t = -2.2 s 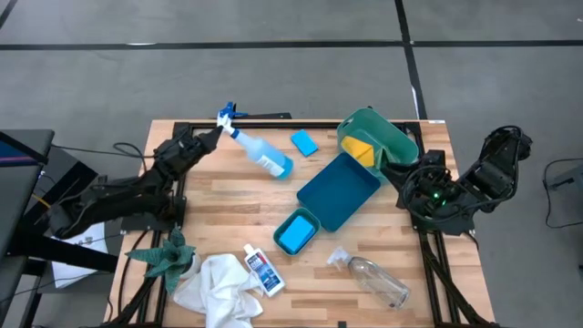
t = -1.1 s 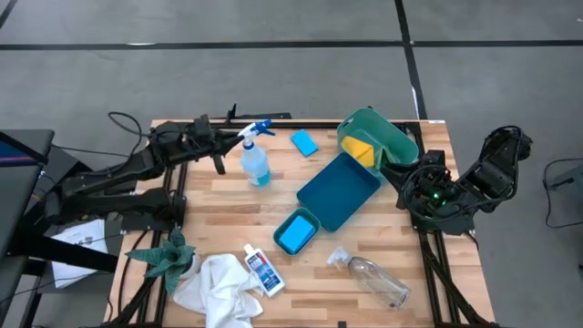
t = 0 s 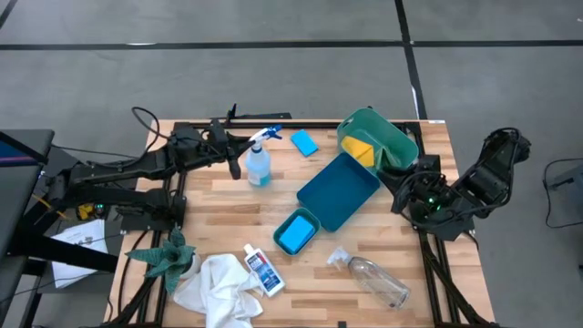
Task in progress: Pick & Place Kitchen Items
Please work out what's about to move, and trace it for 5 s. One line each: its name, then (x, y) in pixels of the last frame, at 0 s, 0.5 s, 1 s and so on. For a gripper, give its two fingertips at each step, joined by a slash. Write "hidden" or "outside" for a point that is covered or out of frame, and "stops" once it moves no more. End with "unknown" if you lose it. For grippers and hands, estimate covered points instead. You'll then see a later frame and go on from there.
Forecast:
spray bottle with blue trigger: (259, 161) (257, 162) (256, 162) (256, 162) (256, 162) (256, 162) (256, 162) (256, 162) (258, 163) (259, 164) (276, 163)
robot's left gripper: (255, 138)/(255, 139) (251, 139)/(253, 141) (239, 136)/(245, 145) (243, 143)/(244, 151) (246, 118)/(250, 129) (251, 128)/(256, 138) (252, 124)/(258, 136) (261, 128)/(266, 138) (262, 130)/(264, 135) (262, 132)/(264, 136) (271, 134)/(273, 139)

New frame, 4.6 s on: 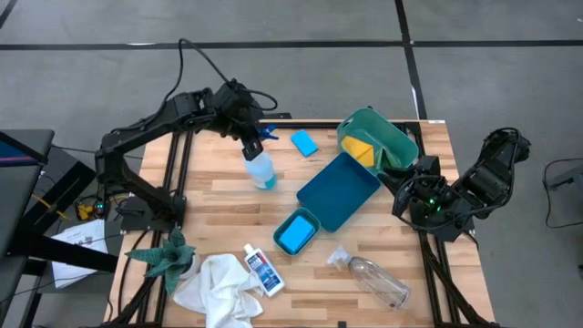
spray bottle with blue trigger: (260, 164) (278, 162) (289, 157) (303, 171) (315, 182) (318, 183) stops
robot's left gripper: (264, 132)/(266, 137) (272, 132)/(274, 137) (283, 124)/(285, 129) (303, 135)/(305, 141) (320, 148)/(321, 153) (324, 151)/(326, 156) (322, 150)/(324, 155) (319, 155)/(321, 160) (320, 150)/(324, 160) (321, 146)/(325, 157) (323, 157)/(326, 168)

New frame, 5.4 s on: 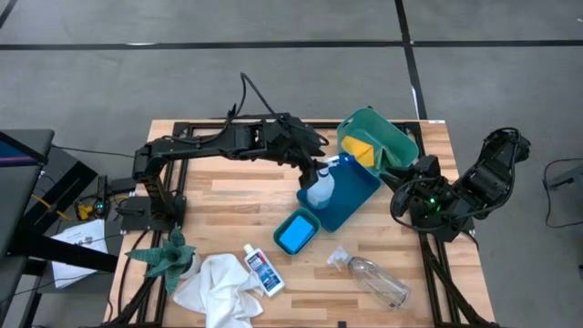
spray bottle with blue trigger: (321, 184) (322, 183) (320, 183) (316, 186) (311, 190) (311, 190) (311, 190) (311, 190) (312, 189) (315, 186) (315, 186)
robot's left gripper: (325, 155)/(328, 165) (325, 160)/(325, 161) (322, 163)/(322, 165) (314, 166)/(315, 171) (314, 155)/(317, 167) (270, 196)/(270, 202) (257, 256)/(257, 256) (266, 255)/(266, 255) (273, 244)/(273, 244) (271, 249)/(271, 249) (273, 250)/(273, 250)

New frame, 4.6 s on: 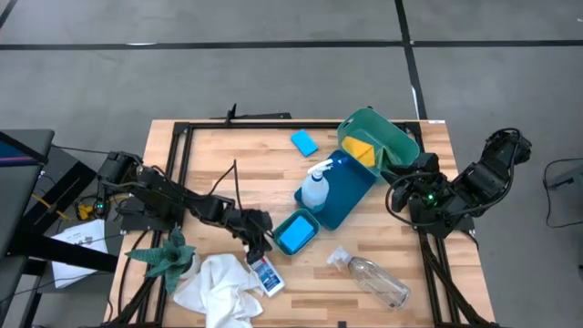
robot's left gripper: (271, 250)/(271, 250) (274, 250)/(274, 250) (274, 253)/(274, 253) (278, 255)/(278, 255) (284, 254)/(284, 254) (284, 256)/(284, 256) (277, 263)/(277, 264) (265, 235)/(265, 235) (249, 196)/(249, 196) (262, 176)/(262, 176) (284, 150)/(288, 150)

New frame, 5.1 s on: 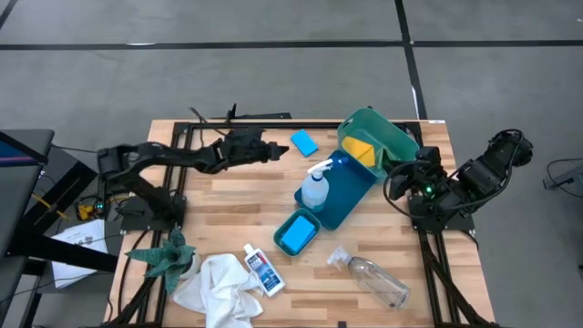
robot's left gripper: (286, 148)/(289, 148) (300, 133)/(305, 132) (298, 142)/(305, 139) (296, 138)/(305, 135) (293, 143)/(301, 140) (297, 145)/(305, 143) (305, 132)/(310, 134) (317, 131)/(317, 131) (312, 133)/(312, 133) (308, 134)/(308, 134) (298, 130)/(299, 130)
robot's right gripper: (383, 165)/(389, 162) (382, 164)/(388, 161) (382, 166)/(388, 164) (382, 167)/(388, 164) (383, 168)/(389, 165) (383, 170)/(390, 167) (384, 173)/(390, 170) (383, 177)/(389, 173) stops

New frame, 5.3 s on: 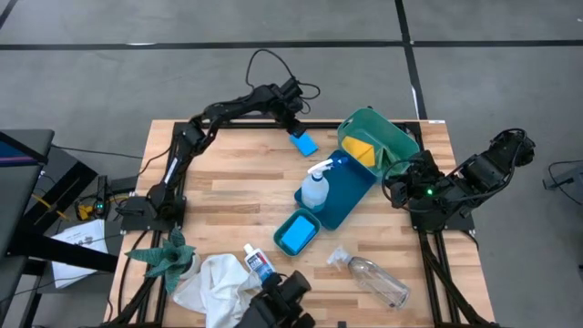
robot's left gripper: (293, 129)/(297, 132) (294, 138)/(298, 141) (294, 137)/(298, 140) (292, 140)/(296, 143) (295, 143)/(297, 145) (295, 147)/(295, 147) (316, 137)/(316, 137) (295, 131)/(295, 131) (265, 125)/(265, 125) (234, 128)/(234, 128) (236, 134)/(236, 134)
robot's right gripper: (383, 181)/(388, 179) (382, 181)/(388, 179) (381, 182)/(386, 180) (380, 184)/(386, 181) (380, 185)/(386, 182) (380, 185)/(385, 183) (378, 186)/(383, 183) (378, 150)/(384, 147) (372, 88)/(377, 85) (307, 74)/(313, 73) (283, 113)/(288, 112)

